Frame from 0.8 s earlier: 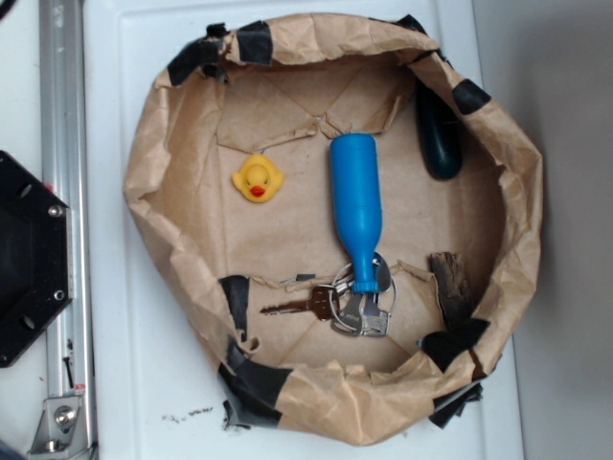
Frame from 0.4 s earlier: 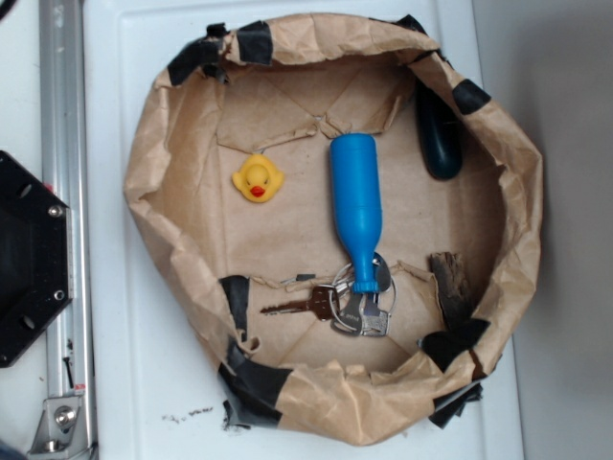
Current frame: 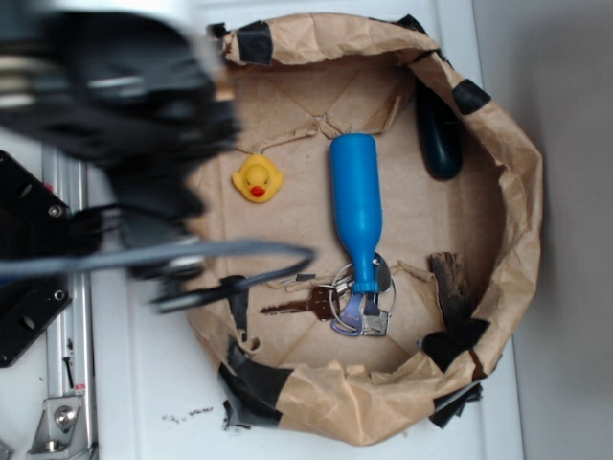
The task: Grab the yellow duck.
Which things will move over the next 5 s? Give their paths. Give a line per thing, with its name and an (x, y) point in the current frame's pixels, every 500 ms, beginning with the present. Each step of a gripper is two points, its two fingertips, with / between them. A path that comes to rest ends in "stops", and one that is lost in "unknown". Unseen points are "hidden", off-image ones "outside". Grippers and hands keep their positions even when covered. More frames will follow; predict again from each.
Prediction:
robot's right gripper: (157, 101)/(183, 216) (243, 91)/(270, 192) (266, 123)/(287, 215) (237, 128)/(253, 221) (241, 130)/(254, 217) (244, 128)/(255, 211) (207, 129)/(216, 212) (203, 133)/(211, 215) (226, 124)/(237, 205) (254, 119)/(267, 199) (270, 122)/(283, 199)

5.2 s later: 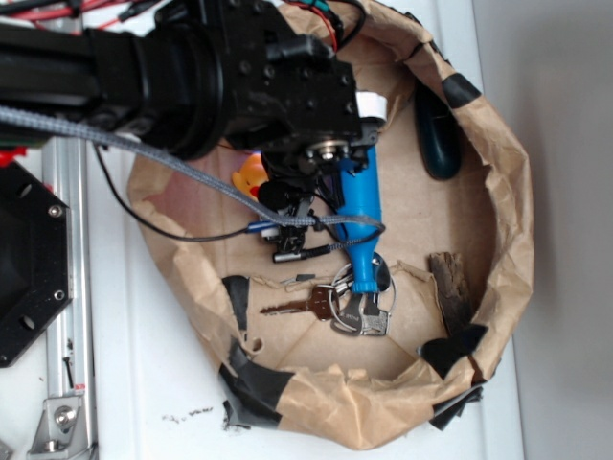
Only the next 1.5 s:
yellow rubber duck: (258, 178) (258, 177) (262, 177) (347, 151)
robot's right gripper: (274, 128)/(285, 196) (277, 138)/(285, 192) (273, 135)/(282, 191) (374, 97)/(390, 167)

